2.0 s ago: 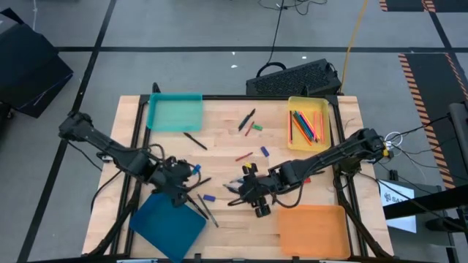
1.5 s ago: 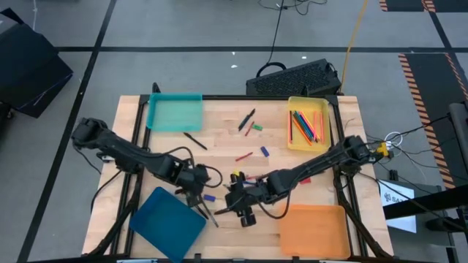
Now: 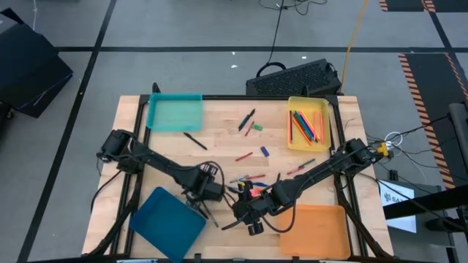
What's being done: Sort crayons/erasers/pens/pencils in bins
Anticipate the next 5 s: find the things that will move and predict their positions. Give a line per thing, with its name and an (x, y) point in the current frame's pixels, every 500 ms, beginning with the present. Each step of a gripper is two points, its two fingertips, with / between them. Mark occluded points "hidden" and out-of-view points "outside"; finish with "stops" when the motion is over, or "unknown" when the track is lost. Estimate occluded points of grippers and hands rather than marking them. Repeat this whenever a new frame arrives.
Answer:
gray pencil: (208, 210) (208, 210) (211, 205) (214, 205) stops
robot's left gripper: (209, 182)/(205, 190) (200, 192)/(193, 198) (215, 181)/(210, 189) (213, 182)/(208, 189) (185, 176)/(181, 185) (151, 195)/(148, 204) (208, 196)/(200, 201) (220, 188)/(212, 192) (213, 190)/(209, 192) (215, 193)/(211, 196) (211, 189)/(208, 192)
robot's right gripper: (238, 215)/(235, 205) (237, 214)/(236, 204) (238, 216)/(236, 205) (239, 215)/(237, 205) (239, 216)/(237, 205) (241, 218)/(239, 208) (241, 218)/(238, 208) (240, 201)/(239, 189) (238, 200)/(238, 189) stops

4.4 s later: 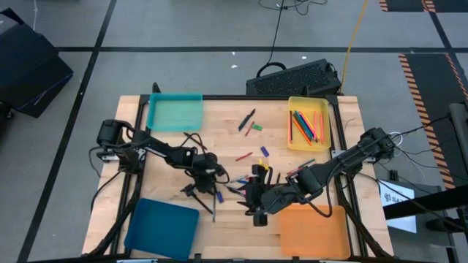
gray pencil: (214, 205) (215, 204) (217, 203) (218, 203) (220, 203) (221, 203) (221, 203) (226, 198) (230, 196) stops
robot's left gripper: (216, 193)/(213, 195) (213, 191)/(209, 193) (210, 191)/(207, 194) (216, 199)/(212, 202) (221, 207)/(217, 209) (224, 212)/(221, 214) (223, 211)/(223, 211) (225, 200)/(225, 200) (238, 172)/(238, 172) (221, 184)/(220, 190) (219, 184)/(217, 191)
robot's right gripper: (237, 201)/(237, 190) (236, 201)/(236, 190) (237, 201)/(236, 190) (237, 201)/(237, 190) (238, 201)/(237, 190) (238, 201)/(237, 190) (237, 200)/(237, 189) (249, 187)/(249, 175) (250, 185)/(247, 176) (253, 196)/(249, 187) (252, 194)/(249, 184)

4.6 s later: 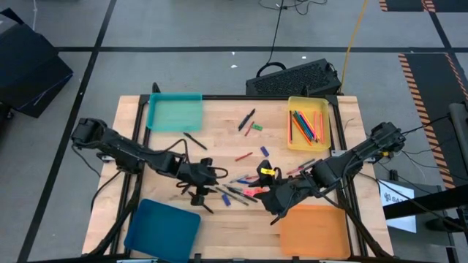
robot's left gripper: (219, 184)/(217, 191) (220, 185)/(218, 191) (226, 194)/(225, 196) (229, 193)/(228, 196) (229, 194)/(227, 198) (228, 196)/(228, 196) stops
robot's right gripper: (253, 195)/(249, 187) (252, 192)/(248, 183) (250, 188)/(247, 178) (248, 182)/(246, 172) (247, 182)/(245, 172) (247, 181)/(244, 171) (240, 213)/(237, 204) (238, 208)/(237, 199) (235, 198)/(235, 189) (238, 196)/(238, 190) (238, 194)/(238, 193)

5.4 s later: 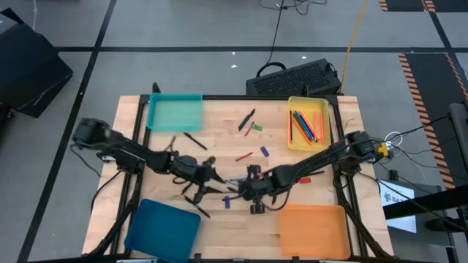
gray pencil: (244, 194) hidden hidden (302, 126) stops
robot's left gripper: (226, 184)/(223, 192) (209, 155)/(208, 164) (205, 157)/(204, 165) (206, 152)/(205, 160) stops
robot's right gripper: (244, 191)/(244, 191) (299, 128)/(299, 128) (307, 131)/(308, 131) (291, 137)/(295, 132) (292, 172)/(291, 166) (293, 174)/(292, 167) (291, 170)/(291, 169) (283, 187)/(282, 186) (301, 230)/(300, 228) (302, 212)/(300, 204) (305, 167)/(302, 161)

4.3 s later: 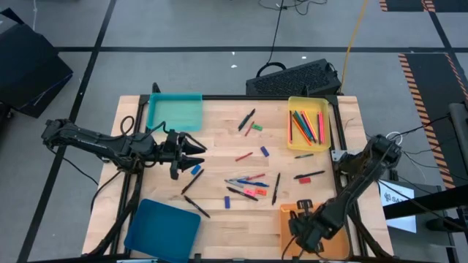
green crayon: (304, 156) hidden hidden hidden hidden hidden hidden hidden (298, 226) stops
robot's right gripper: (302, 231)/(300, 224) (303, 174)/(301, 167) (306, 162)/(302, 157) (304, 157)/(300, 152) (302, 157)/(301, 156) (304, 162)/(303, 162) (296, 179)/(296, 178) (300, 229)/(300, 228) (283, 229)/(279, 220) (253, 179)/(251, 172) (255, 177)/(253, 173)

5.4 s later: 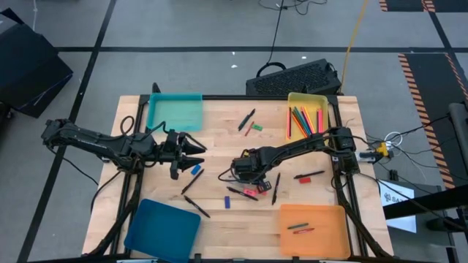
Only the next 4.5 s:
robot's right gripper: (257, 176)/(256, 175) (259, 178)/(259, 177) (295, 226)/(295, 225) (298, 230)/(298, 227) (274, 210)/(273, 201) (237, 175)/(235, 168) (238, 171)/(237, 166) (243, 170)/(243, 170) (249, 192)/(248, 191) (296, 227)/(295, 225)

